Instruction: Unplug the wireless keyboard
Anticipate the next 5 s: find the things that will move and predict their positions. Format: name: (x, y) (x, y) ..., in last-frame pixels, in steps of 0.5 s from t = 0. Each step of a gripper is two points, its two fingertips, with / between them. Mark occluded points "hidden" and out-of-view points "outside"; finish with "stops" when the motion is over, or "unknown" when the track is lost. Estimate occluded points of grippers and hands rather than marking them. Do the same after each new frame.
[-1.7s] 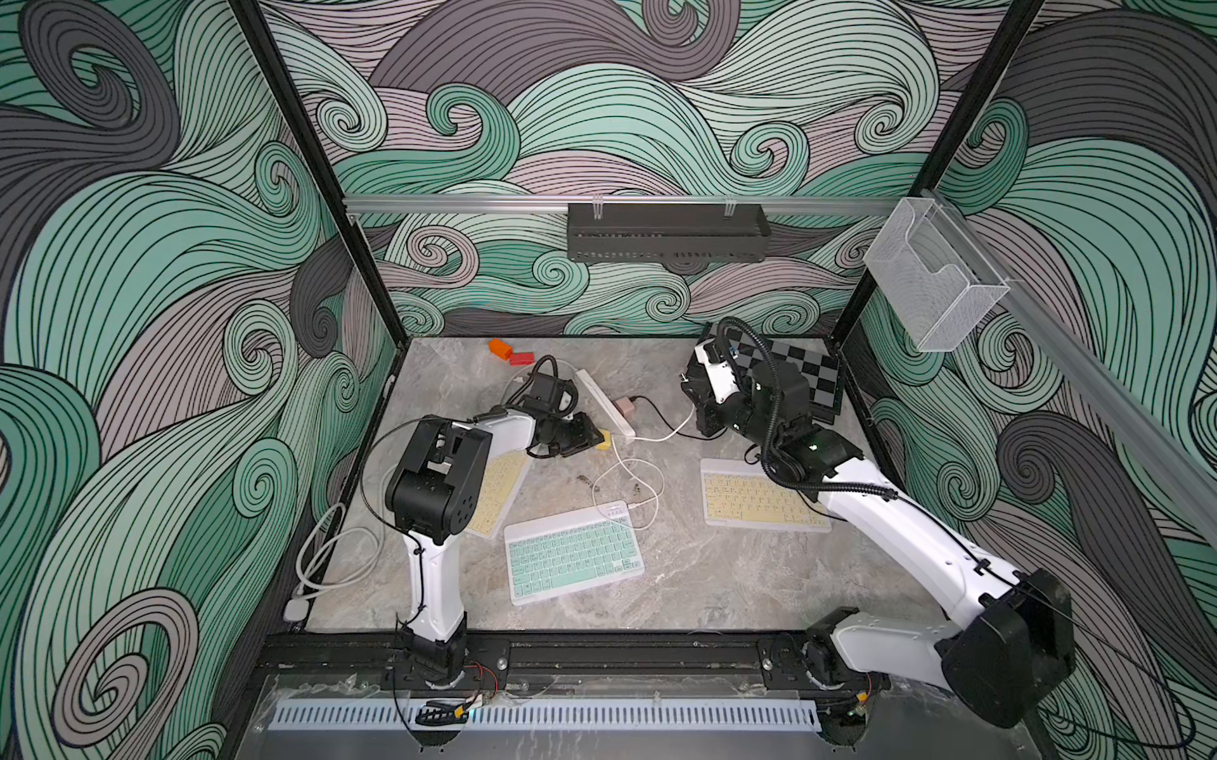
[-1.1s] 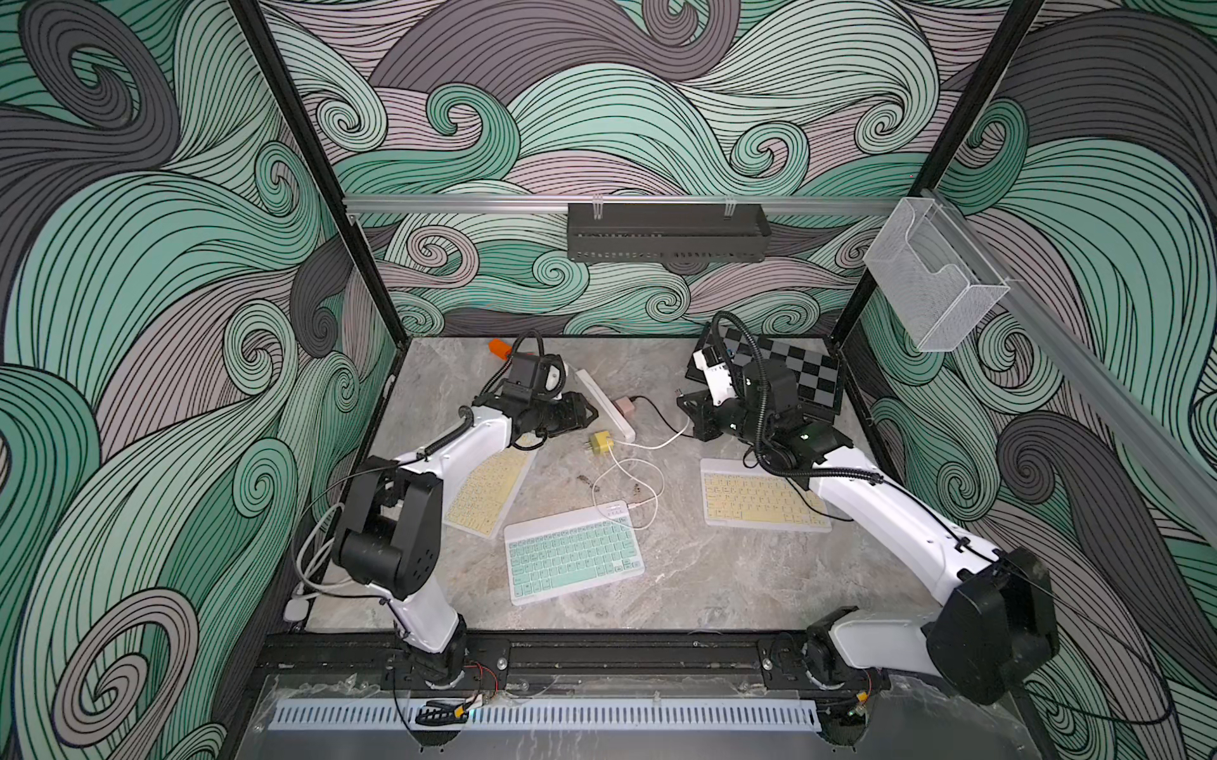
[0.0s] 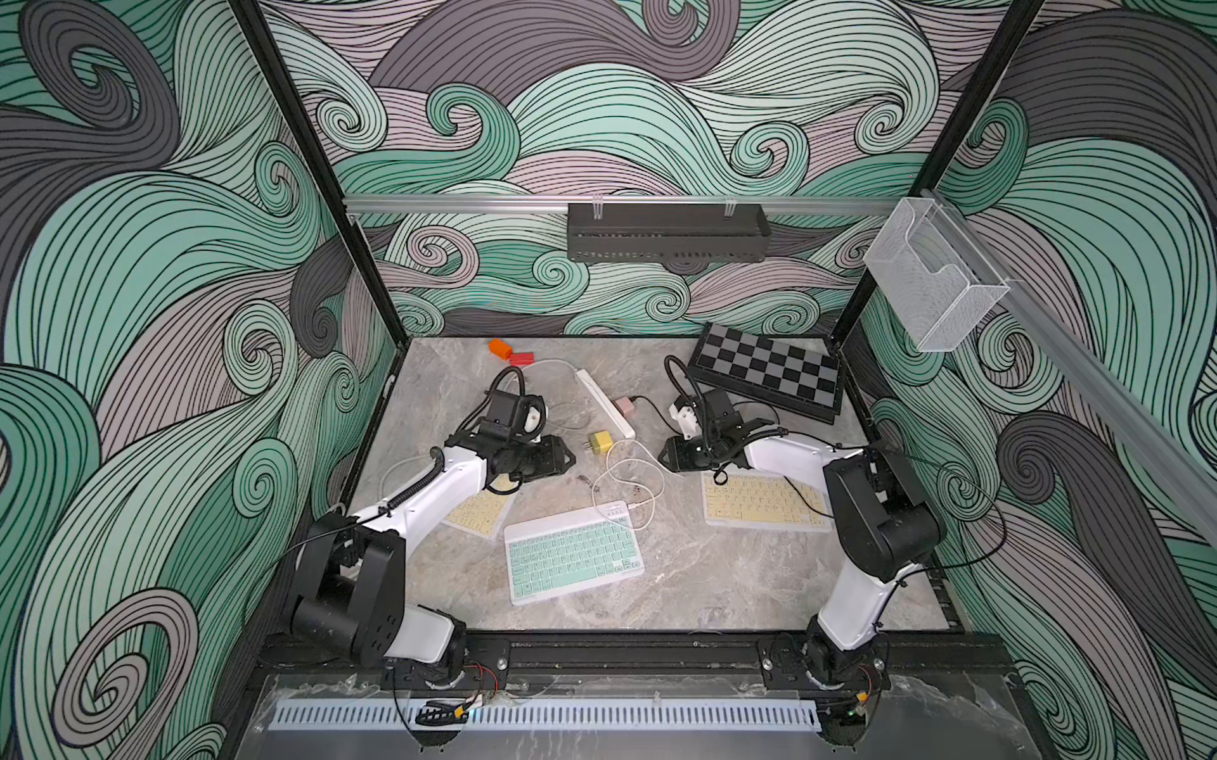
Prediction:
left gripper: (574, 464)/(572, 454) (573, 471)/(571, 461) (571, 478)/(569, 469) (571, 483)/(569, 473) (572, 483)/(570, 473) (574, 483)/(572, 473) (577, 486)/(575, 478) (580, 496)/(578, 488) (583, 512)/(581, 502) stops
right gripper: (660, 452)/(666, 465) (656, 468)/(661, 479) (653, 484)/(657, 493) (650, 490)/(654, 498) (650, 481)/(654, 490) (650, 479)/(654, 488) (655, 480)/(659, 488) (650, 482)/(654, 491) (639, 478)/(645, 489) (633, 479)/(639, 489) (629, 480)/(635, 490)

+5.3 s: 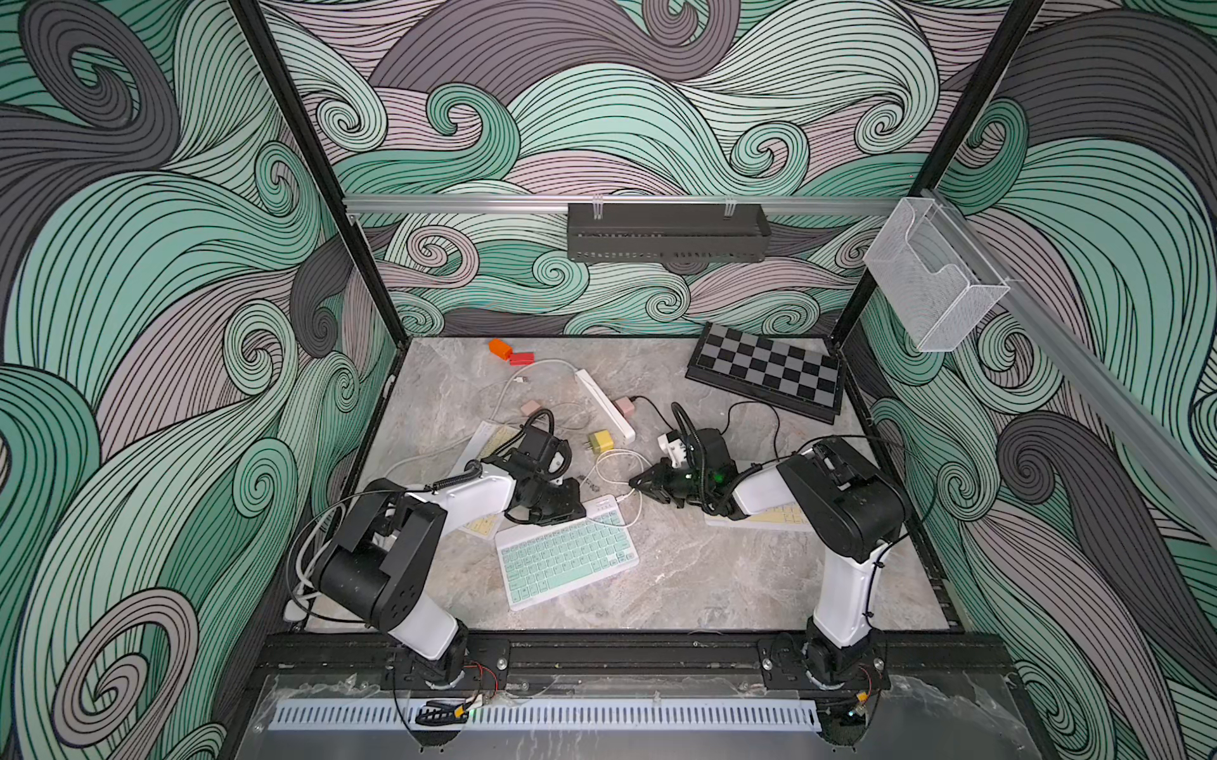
mint green keyboard: (567, 551) (569, 549) (570, 545) (571, 540) (575, 535) (591, 543) (624, 550) (633, 548) (638, 540) (640, 521) (642, 514)
white charging cable: (616, 473) (618, 473) (617, 469) (616, 464) (616, 460) (619, 458) (623, 458) (624, 456) (625, 453) (626, 435) (624, 424)
left gripper: (586, 513)/(584, 503) (595, 515)/(593, 505) (590, 505)/(590, 497) (585, 496)/(587, 488) (581, 493)/(584, 485) (589, 500)/(593, 492) (607, 514)/(610, 506) (612, 526)/(616, 518) (620, 527)/(624, 519) (623, 508)/(627, 500) (624, 500)/(626, 493)
right gripper: (629, 479)/(633, 488) (633, 475)/(637, 483) (631, 466)/(634, 473) (629, 457)/(631, 464) (627, 450)/(629, 455) (629, 445)/(631, 451) (629, 443)/(631, 449) (628, 440)/(630, 445) (629, 434)/(631, 440) (635, 418)/(637, 424) (645, 407)/(647, 412)

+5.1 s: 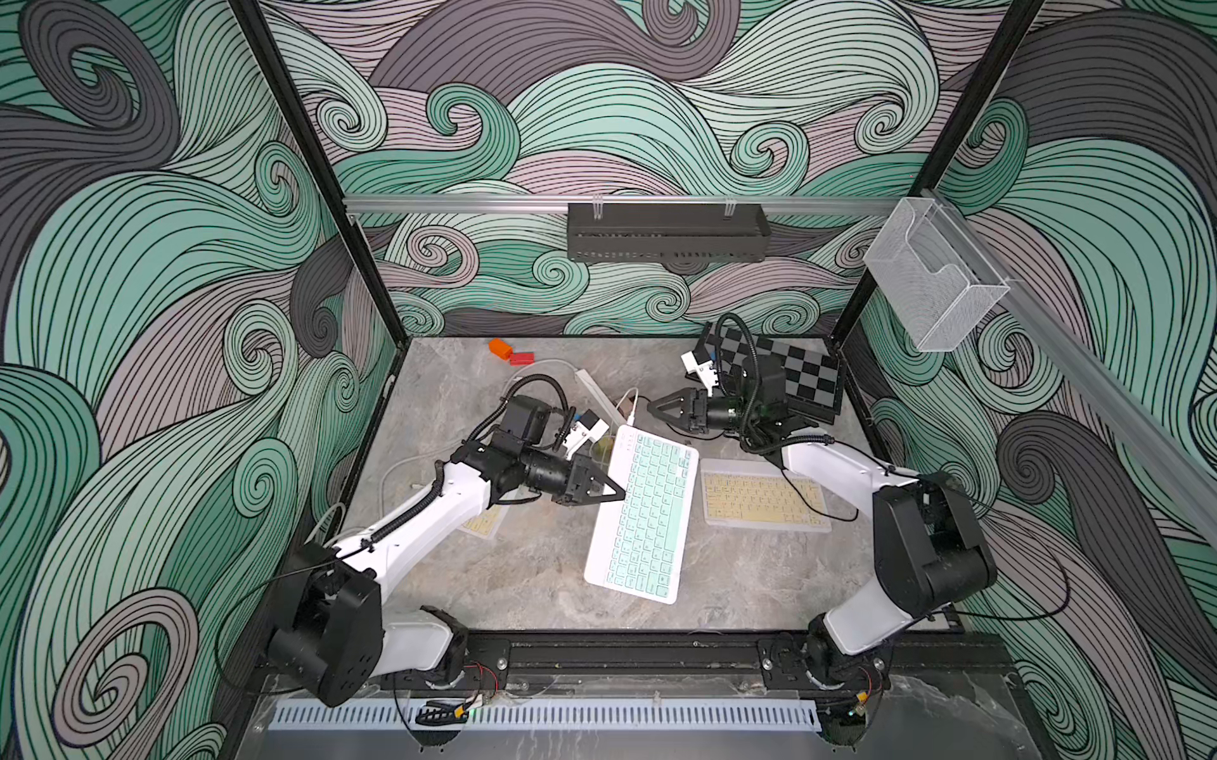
mint green keyboard: (643, 513) (641, 510) (638, 512) (635, 509) (635, 508) (635, 505) (633, 502) (629, 497) (619, 531) (588, 538) (583, 540)
white charging cable: (624, 422) (627, 420) (627, 422) (626, 422) (626, 422) (634, 422) (637, 421) (637, 419) (657, 428) (667, 439) (655, 458)
left gripper: (624, 500)/(626, 492) (621, 497)/(624, 489) (618, 498)/(621, 490) (616, 496)/(618, 488) (614, 494)/(616, 487) (614, 487)/(616, 480) (614, 481)/(614, 473) (612, 472)/(612, 465) (604, 499)/(605, 491) (578, 507)/(580, 500) (571, 513)/(573, 505)
right gripper: (646, 405)/(648, 410) (645, 398)/(647, 406) (629, 408)/(630, 415) (624, 405)/(626, 412) (624, 404)/(626, 412) (636, 403)/(637, 410) (637, 402)/(639, 409) (638, 396)/(640, 404) (674, 355)/(676, 362) (691, 342)/(692, 348) (657, 389)/(659, 395)

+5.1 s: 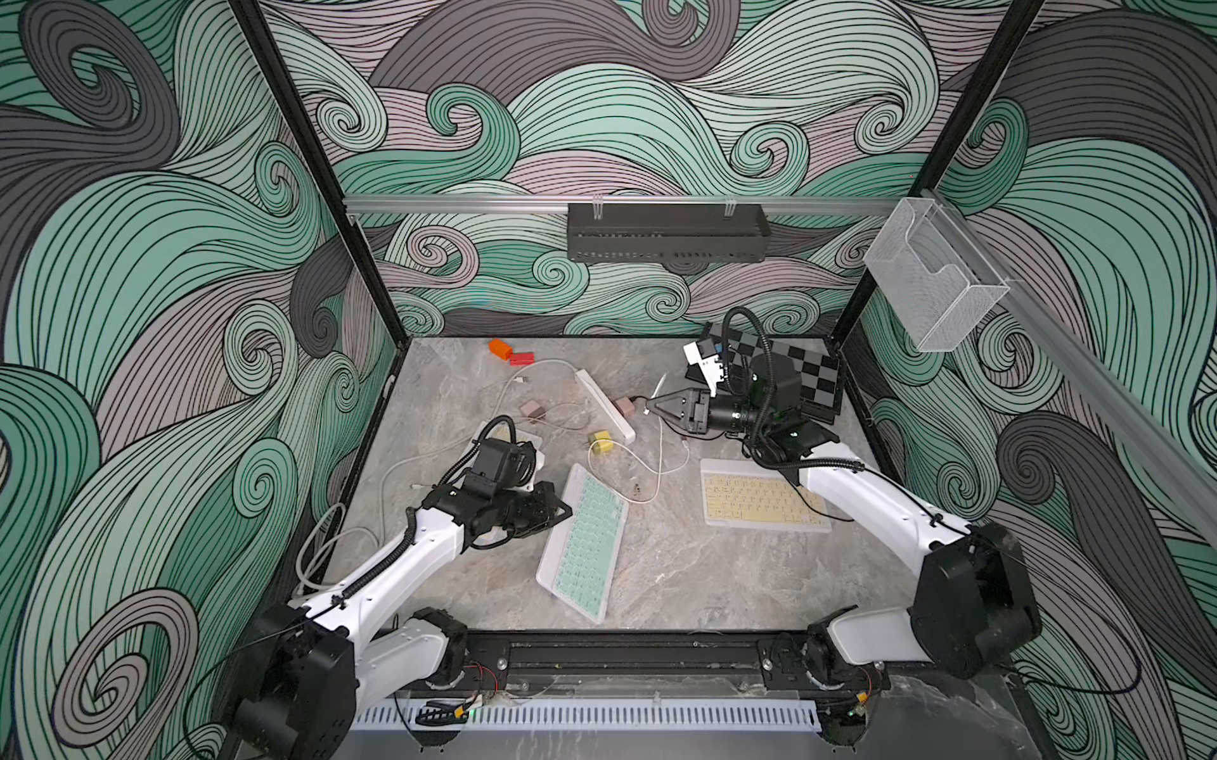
mint green keyboard: (584, 541) (587, 543) (595, 555) (597, 559) (601, 555) (607, 551) stops
white charging cable: (652, 462) (658, 460) (658, 461) (655, 463) (653, 463) (648, 462) (620, 463) (616, 469) (625, 475) stops
left gripper: (571, 515)/(572, 507) (567, 521)/(569, 513) (553, 543)/(555, 534) (551, 543)/(553, 534) (568, 544)/(570, 535) (585, 541)/(587, 531) (569, 494)/(571, 484) (582, 467)/(583, 457) (613, 459)/(615, 450) (645, 464)/(652, 454) (639, 464)/(648, 458)
right gripper: (648, 401)/(650, 407) (666, 396)/(668, 402) (665, 401)/(667, 407) (655, 414)/(657, 420) (650, 420)/(652, 425) (645, 427)/(647, 433) (616, 468)/(619, 475) (626, 466)/(639, 482) (660, 442)/(683, 467) (690, 429)/(711, 454) (691, 428)/(712, 453)

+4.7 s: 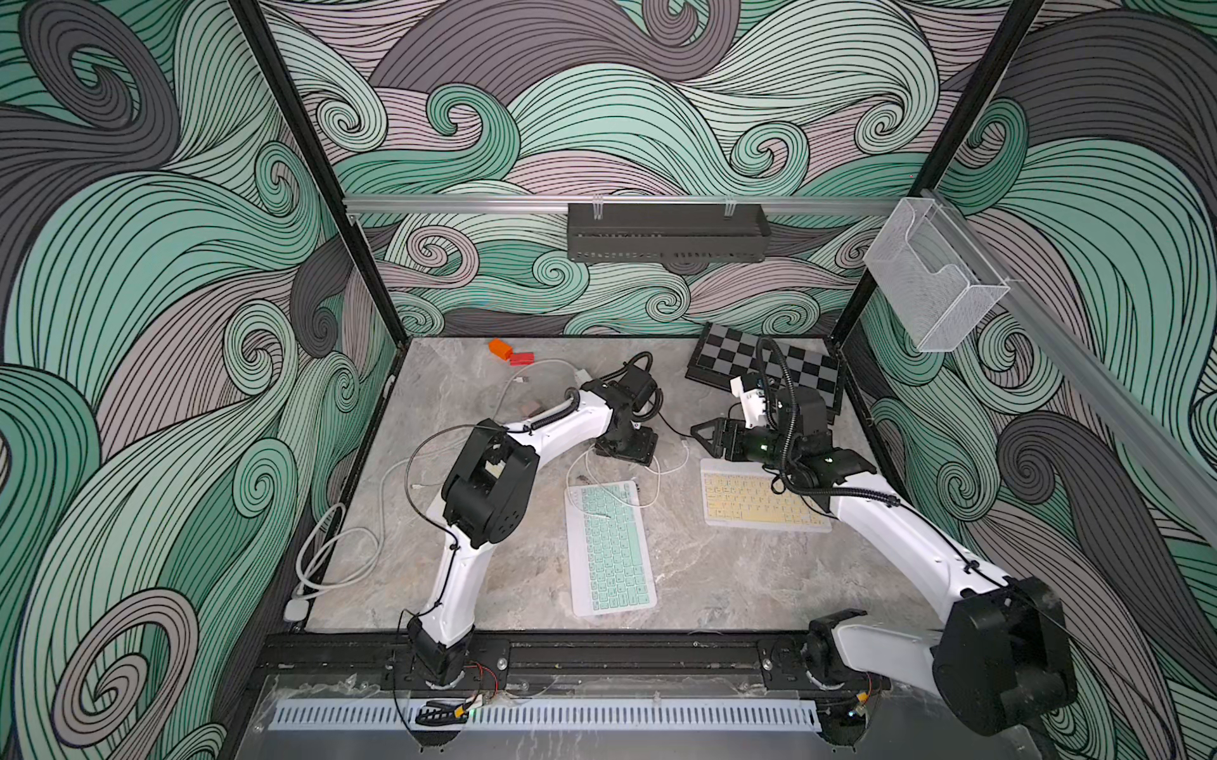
white charging cable: (627, 475) (627, 475) (627, 475) (629, 475) (625, 482) (624, 496) stops
left gripper: (646, 465)/(654, 458) (633, 464)/(645, 458) (626, 469)/(641, 465) (653, 457)/(665, 452) (649, 475)/(660, 469) (640, 499)/(653, 495) (617, 456)/(635, 451) (598, 413)/(622, 405) stops
right gripper: (690, 429)/(711, 454) (692, 427)/(713, 452) (690, 427)/(713, 452) (704, 418)/(724, 443) stops

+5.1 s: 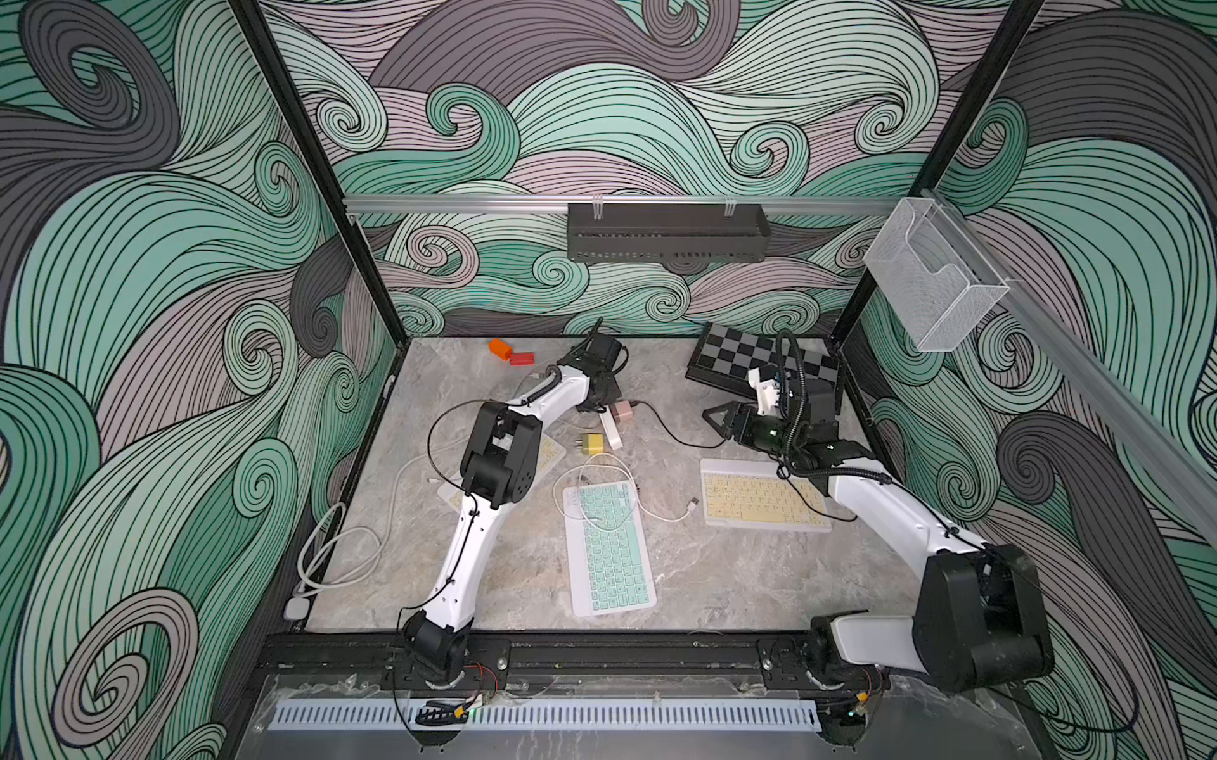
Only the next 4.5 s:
white power strip: (603, 408) (621, 399) (636, 402) (638, 405) (643, 408) (647, 412) (657, 409) (658, 397) (662, 402) (632, 410)
pink charger with black cable: (624, 408) (642, 396) (659, 396) (662, 399) (666, 402) (671, 405) (680, 402) (683, 394) (685, 399) (705, 388)
left gripper: (593, 410)/(614, 401) (611, 401)/(631, 388) (626, 403)/(645, 386) (628, 403)/(647, 388) (632, 404)/(651, 389) (636, 409)/(654, 392) (643, 405)/(660, 388) (647, 396)/(665, 379) (648, 401)/(664, 384) (617, 407)/(634, 391)
right gripper: (702, 412)/(723, 437) (673, 414)/(694, 437) (658, 404)/(675, 428) (657, 394)/(668, 414) (659, 395)/(669, 414) (662, 398)/(672, 416) (672, 395)/(679, 412) (676, 386)/(681, 403) (679, 391)/(683, 408) (700, 380)/(704, 397)

